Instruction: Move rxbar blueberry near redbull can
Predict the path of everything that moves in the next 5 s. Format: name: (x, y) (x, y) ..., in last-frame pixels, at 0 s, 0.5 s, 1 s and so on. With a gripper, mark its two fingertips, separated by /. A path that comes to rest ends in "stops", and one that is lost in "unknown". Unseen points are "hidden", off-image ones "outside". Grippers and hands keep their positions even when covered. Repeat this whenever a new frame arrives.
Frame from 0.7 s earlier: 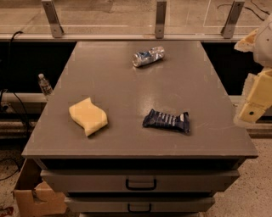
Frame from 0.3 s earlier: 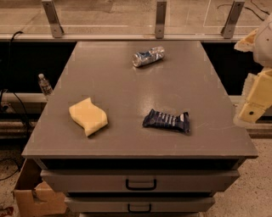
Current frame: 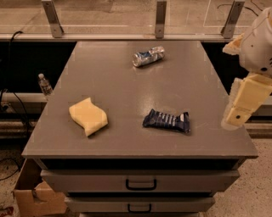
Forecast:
dark blue rxbar: (167, 121) (167, 121) (167, 121) (167, 121) (167, 121) (167, 121) (167, 121) (167, 121) (166, 121) (169, 116) (178, 100)
robot gripper: (229, 126)/(224, 50) (206, 132)/(205, 60) (193, 136)/(193, 67) (186, 140)/(185, 74) (181, 143)/(178, 81) (178, 145)/(172, 86) (177, 146)/(170, 89) (172, 138)/(167, 104) (169, 133)/(165, 110) (171, 123)/(168, 107) (179, 100)/(177, 93)

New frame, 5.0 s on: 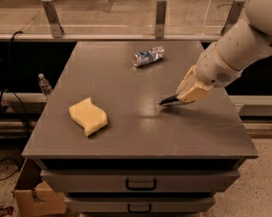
dark blue rxbar: (178, 100) (175, 93) (174, 83) (175, 73) (176, 63) (172, 63) (167, 64) (165, 64) stops
robot gripper: (179, 100)/(177, 93) (177, 93)/(175, 87) (177, 84)/(175, 78) (178, 74)/(176, 68) (178, 64)/(177, 58) (174, 65)/(173, 60) (170, 65)/(168, 61) (168, 65)/(167, 61) (166, 70)/(165, 58) (167, 75)/(168, 52) (174, 78)/(178, 40)

